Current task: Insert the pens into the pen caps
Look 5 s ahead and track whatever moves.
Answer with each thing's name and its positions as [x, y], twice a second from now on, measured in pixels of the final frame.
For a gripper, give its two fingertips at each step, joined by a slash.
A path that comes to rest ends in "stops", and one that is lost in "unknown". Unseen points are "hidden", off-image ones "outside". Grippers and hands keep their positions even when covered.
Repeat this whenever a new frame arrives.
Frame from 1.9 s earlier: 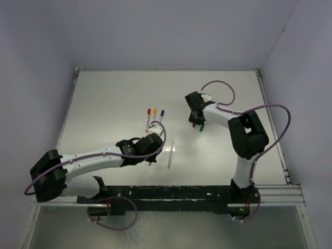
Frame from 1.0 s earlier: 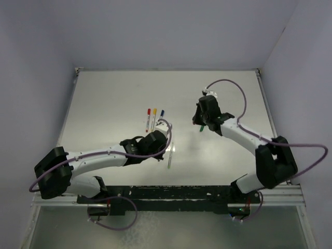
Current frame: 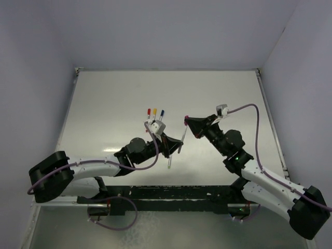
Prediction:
white pen with purple end: [183, 139] [183, 137] [183, 137] [183, 138] [183, 137] [181, 136] [179, 136] [179, 133] [177, 133] [172, 124] [170, 121]
purple pen cap: [186, 120] [189, 117] [189, 117] [187, 118] [187, 119] [183, 122] [182, 124] [182, 121] [179, 121] [173, 113] hidden
robot's left gripper: [183, 142]/[183, 142] [183, 141]/[183, 141] [183, 141]/[183, 141] [183, 141]/[183, 141] [182, 141]/[182, 141] [181, 139]/[181, 139] [179, 138]/[179, 138] [178, 134]/[178, 134] [177, 134]/[177, 134] [172, 124]/[172, 124] [172, 124]/[172, 124]
robot's right gripper: [186, 118]/[187, 118] [189, 115]/[190, 115] [189, 115]/[190, 114] [188, 116]/[188, 116] [187, 117]/[188, 117] [183, 120]/[184, 120] [181, 124]/[182, 123] [181, 122]/[182, 122] [178, 122]/[178, 122] [182, 119]/[189, 118] [205, 118]/[215, 120]

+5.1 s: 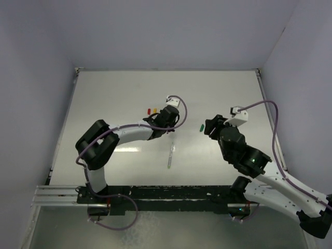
robot's left gripper: [171, 123]/[171, 123] [166, 124]/[166, 124] [165, 123]/[169, 125] [163, 120]/[170, 122] [164, 131]/[173, 134] [165, 148]/[174, 152] [164, 153]/[172, 157] [169, 155]/[172, 156] [171, 156]/[171, 156] stops
robot's right gripper: [207, 119]/[217, 122] [208, 122]/[218, 124] [207, 122]/[217, 125] [206, 122]/[216, 125] [211, 121]/[221, 124] [205, 120]/[214, 123] [204, 119]/[213, 122] [203, 119]/[212, 122] [204, 121]/[213, 124] [202, 126]/[211, 129] [201, 128]/[209, 131]

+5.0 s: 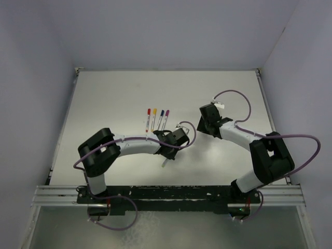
white pen with green end: [169, 156] [160, 162] [159, 163] [159, 162] [164, 154] [172, 149] [182, 144] [185, 140] [186, 137] stops
green pen cap: hidden [202, 128] [202, 128] [202, 127] [200, 125] [195, 119] [192, 115] [191, 116] [191, 119] stops
robot's left gripper: [169, 157]/[169, 157] [161, 162]/[161, 162] [160, 163]/[160, 163] [161, 162]/[161, 162] [166, 153]/[166, 153] [175, 149]/[175, 149] [183, 143]/[183, 143] [186, 140]/[186, 140] [187, 138]/[187, 138] stops
robot's right gripper: [201, 128]/[209, 130] [200, 125]/[207, 127] [200, 125]/[205, 127] [203, 126]/[203, 126] [201, 118]/[201, 118] [195, 116]/[195, 116] [193, 111]/[193, 111] [192, 113]/[192, 112] [192, 115]/[192, 115] stops

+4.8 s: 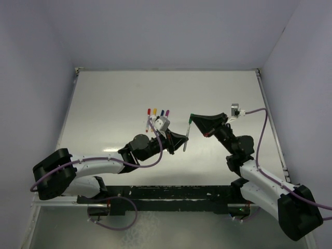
white pen with green end: [187, 137] [187, 137] [186, 136] [185, 135] [185, 135] [184, 136] [184, 135] [184, 136] [183, 136] [178, 130] [175, 120]
green pen cap: [191, 119] [191, 119] [189, 120] [187, 122] [187, 123] [188, 124] [188, 124] [188, 125] [187, 126] [182, 120] [179, 109]
robot's left gripper: [188, 138]/[188, 138] [188, 138]/[188, 138] [187, 136]/[187, 136] [186, 136]/[186, 136] [186, 133]/[186, 133] [185, 134]/[185, 134] [185, 133]/[185, 133] [185, 134]/[185, 134] [184, 135]/[184, 135] [178, 130]/[178, 130] [177, 119]/[177, 119]
robot's right gripper: [192, 115]/[192, 115] [191, 116]/[191, 116] [191, 117]/[191, 117] [185, 121]/[185, 121] [188, 121]/[188, 121] [188, 123]/[188, 123] [188, 123]/[188, 123] [188, 125]/[188, 125] [187, 126]/[187, 126] [188, 114]/[198, 112] [201, 120]/[213, 119]

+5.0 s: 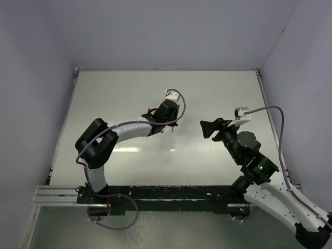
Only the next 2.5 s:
white pen with green end: [175, 119] [172, 123] stops
green pen cap: [178, 107] hidden hidden hidden [174, 116] [174, 116]
robot's left gripper: [176, 119]/[176, 119] [173, 124]/[173, 124] [170, 123]/[175, 124] [169, 112]/[177, 113] [134, 114]/[153, 116] [114, 127]/[134, 125]
robot's right gripper: [201, 121]/[214, 120] [204, 125]/[217, 125] [202, 126]/[215, 127] [204, 127]/[217, 127] [224, 135]/[238, 140] [235, 140]/[252, 150]

